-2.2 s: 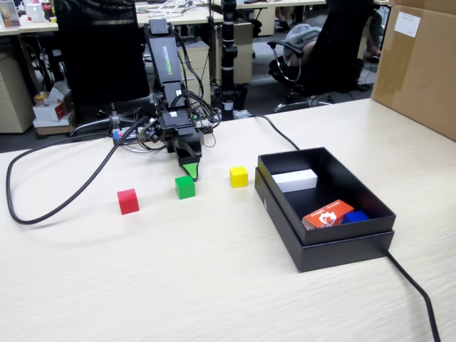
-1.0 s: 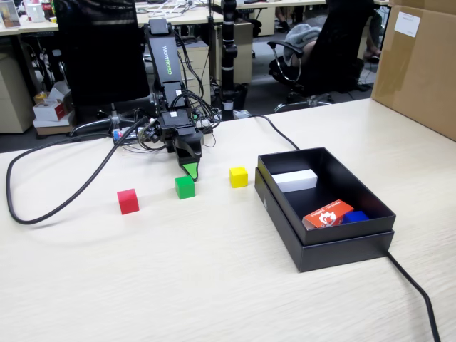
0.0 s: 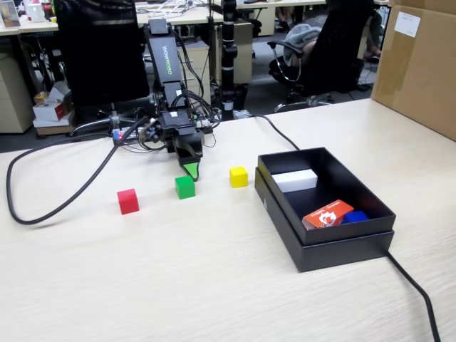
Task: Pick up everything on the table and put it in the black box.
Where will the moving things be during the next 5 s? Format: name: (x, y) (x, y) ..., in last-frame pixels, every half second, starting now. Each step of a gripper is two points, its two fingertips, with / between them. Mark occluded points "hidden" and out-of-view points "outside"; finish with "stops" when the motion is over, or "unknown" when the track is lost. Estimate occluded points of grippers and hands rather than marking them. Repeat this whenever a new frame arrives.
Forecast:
red cube: (128, 202) (128, 202) (128, 202) (128, 202) (128, 202) (128, 202) (128, 202) (128, 202) (128, 202) (139, 181) (208, 158)
robot gripper: (195, 180)/(198, 160) (195, 166)/(199, 156) (191, 151)/(195, 148) (175, 130)/(175, 124) (147, 135)/(143, 135) (127, 160)/(121, 168) (128, 186)/(124, 200) (130, 198)/(128, 216) (130, 201)/(127, 218) (141, 180)/(139, 193) (204, 159)/(212, 167)

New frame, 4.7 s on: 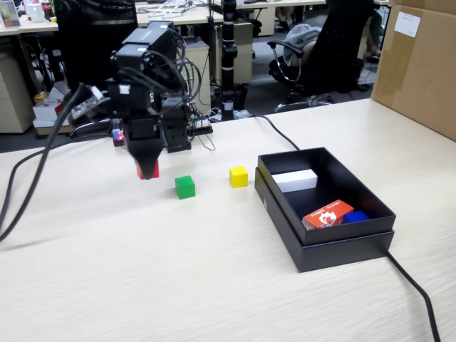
red cube: (147, 167) (248, 151) (296, 172) (293, 197) (294, 204) stops
green cube: (185, 187) (185, 187) (185, 187) (185, 187) (185, 187) (185, 187) (185, 187) (185, 187) (190, 180) (203, 162) (215, 144)
robot gripper: (148, 166)/(147, 178) (241, 154)/(254, 159) (288, 173)/(306, 180) (286, 191)/(304, 199) (278, 169)/(307, 169) (236, 137)/(264, 131) (203, 157)/(221, 164) (183, 175)/(193, 189) (188, 177)/(196, 190) (199, 161)/(208, 172) (211, 145)/(220, 155)

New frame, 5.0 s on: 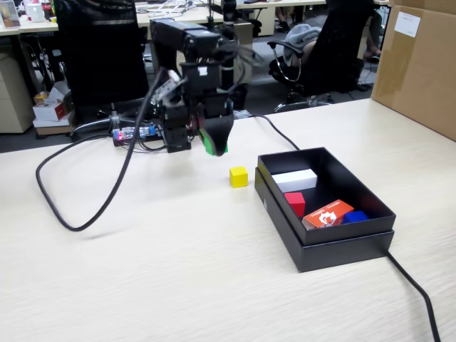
green cube: (215, 144) (258, 157) (291, 171) (291, 186) (292, 191) stops
yellow cube: (239, 177) (239, 177) (239, 177) (239, 177) (239, 177) (239, 177) (239, 177) (239, 177) (238, 178) (238, 173) (240, 144)
robot gripper: (211, 145)/(220, 155) (252, 158)/(265, 166) (285, 171)/(300, 180) (282, 181)/(304, 191) (275, 161)/(302, 166) (249, 145)/(271, 150) (220, 148)/(234, 160) (227, 165)/(239, 177) (230, 176)/(242, 190) (234, 173)/(242, 186) (236, 144)/(244, 155)

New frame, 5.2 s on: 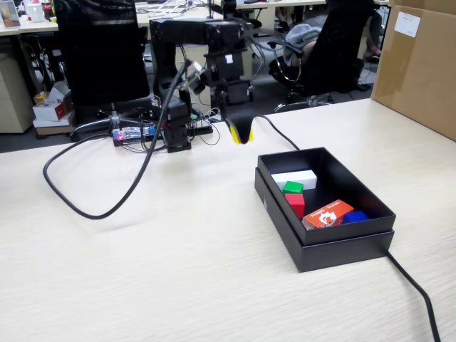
yellow cube: (241, 133) (290, 131) (313, 169) (326, 194) (329, 199) stops
robot gripper: (237, 133)/(244, 143) (281, 136)/(296, 140) (305, 169)/(322, 176) (301, 170)/(328, 178) (245, 145)/(263, 139) (210, 158)/(221, 147) (199, 176)/(206, 159) (196, 180)/(201, 159) stops

